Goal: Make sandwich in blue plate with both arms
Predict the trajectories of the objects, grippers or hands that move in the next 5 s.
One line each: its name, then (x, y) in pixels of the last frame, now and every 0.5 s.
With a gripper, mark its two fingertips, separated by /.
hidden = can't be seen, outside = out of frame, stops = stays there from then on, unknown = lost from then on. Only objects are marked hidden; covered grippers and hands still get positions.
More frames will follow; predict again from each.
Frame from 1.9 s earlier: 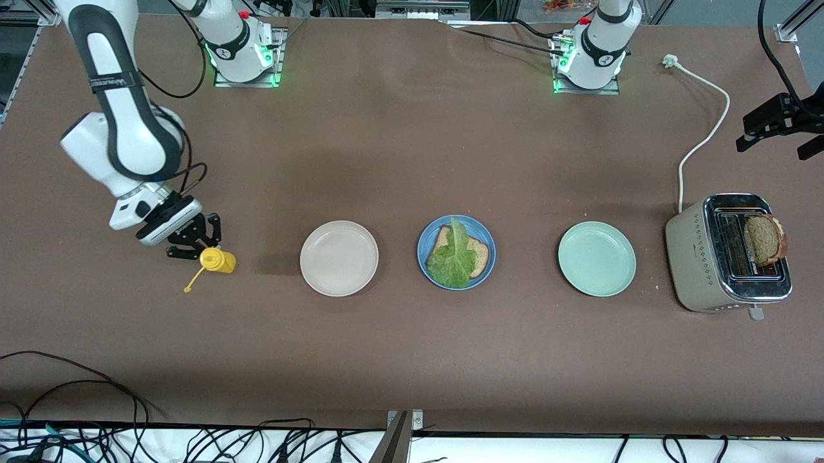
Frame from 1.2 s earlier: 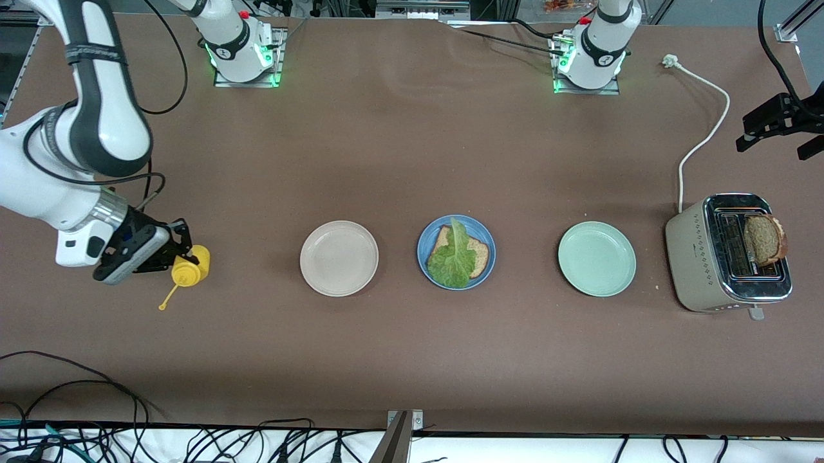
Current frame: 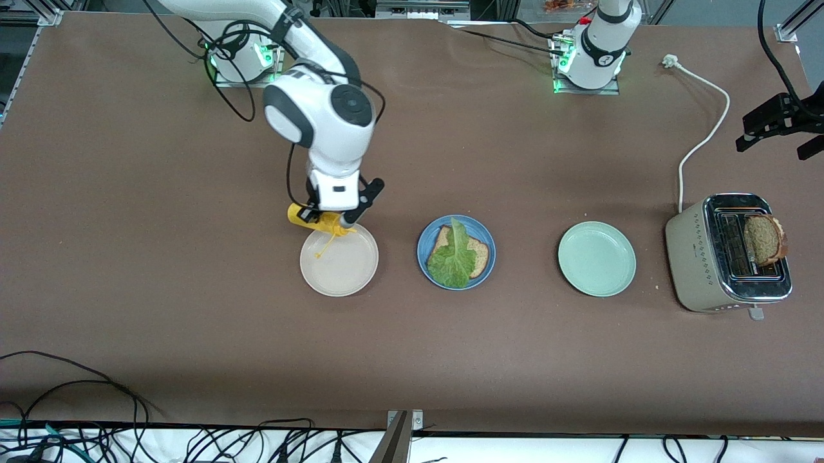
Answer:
yellow mustard bottle: (317, 219) (354, 207) (382, 205) (382, 217) (382, 229) (380, 232) (359, 236) (276, 241) (227, 258) (191, 253) (203, 236)
robot's right gripper: (313, 221)/(315, 219) (345, 208)/(347, 206) (374, 206)/(375, 204) (380, 226)/(380, 224) (377, 233)/(377, 231) (376, 233)/(376, 231) (357, 235)/(357, 233) (280, 244)/(282, 241) (204, 254)/(206, 251) (189, 251)/(190, 247) (208, 235)/(209, 232)

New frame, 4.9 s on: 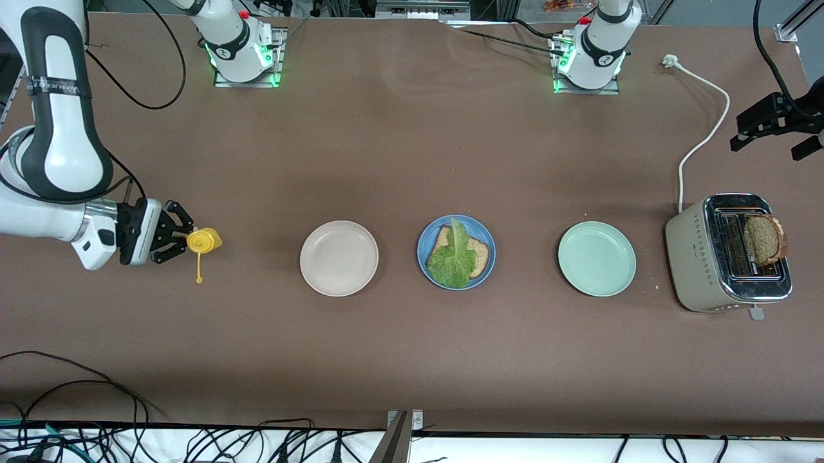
yellow mustard bottle: (203, 240) (201, 224) (207, 216) stops
brown toast slice: (762, 240) (762, 240) (762, 240) (762, 240) (762, 240) (762, 240) (762, 240) (768, 242) (779, 244) (770, 242) (685, 236)
robot's left gripper: (734, 146)/(791, 154) (729, 145)/(786, 154) (725, 167)/(777, 174) (756, 195)/(803, 194) (762, 223)/(806, 222) (750, 234)/(790, 232) (762, 230)/(784, 229) (768, 233)/(773, 233) (798, 232)/(803, 231) (786, 224)/(790, 224) (699, 217)/(703, 218)
robot's right gripper: (206, 240)/(207, 237) (205, 226)/(206, 223) (210, 218)/(211, 215) (211, 218)/(211, 214) (208, 227)/(210, 206) (188, 232)/(194, 199) (147, 231)/(154, 197) (95, 243)/(105, 203) (74, 242)/(95, 201) (88, 210)/(130, 184) (105, 184)/(152, 179)

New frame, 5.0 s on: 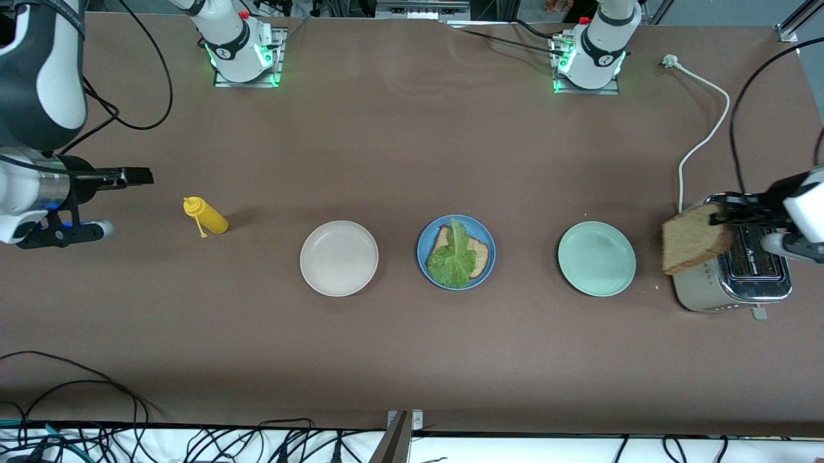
brown toast slice: (697, 237) (569, 227) (486, 238) (453, 246) stops
robot's left gripper: (709, 219)/(713, 220) (587, 211)/(589, 212) (497, 231)/(499, 232) (465, 239)/(467, 240) (462, 236)/(466, 238) (474, 240)/(488, 247) (500, 232)/(522, 250) (535, 201)/(571, 221) (632, 162)/(683, 175) (672, 160)/(725, 171) (674, 160)/(726, 170)
robot's right gripper: (103, 184)/(150, 178) (113, 184)/(159, 182) (93, 180)/(140, 180) (100, 181)/(146, 180) (116, 186)/(159, 190) (116, 197)/(159, 202) (101, 195)/(143, 203) (101, 197)/(143, 205) (90, 202)/(133, 210) stops

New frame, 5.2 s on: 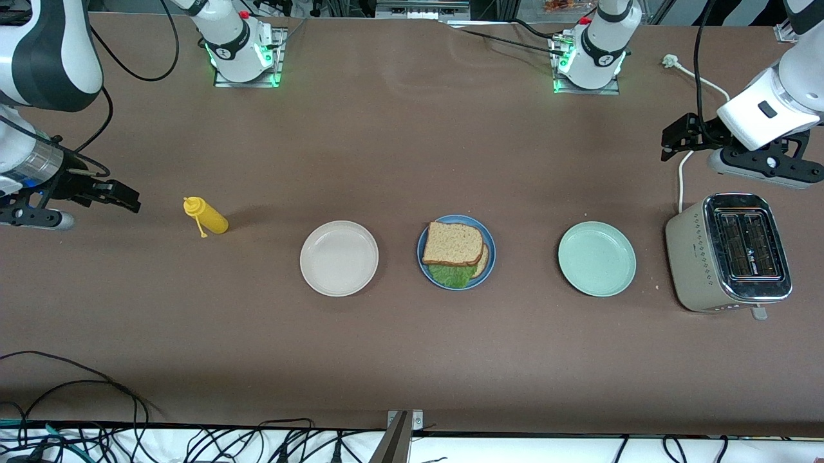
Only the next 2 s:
robot's left gripper: (666, 156)/(718, 168) (680, 158)/(733, 168) stops

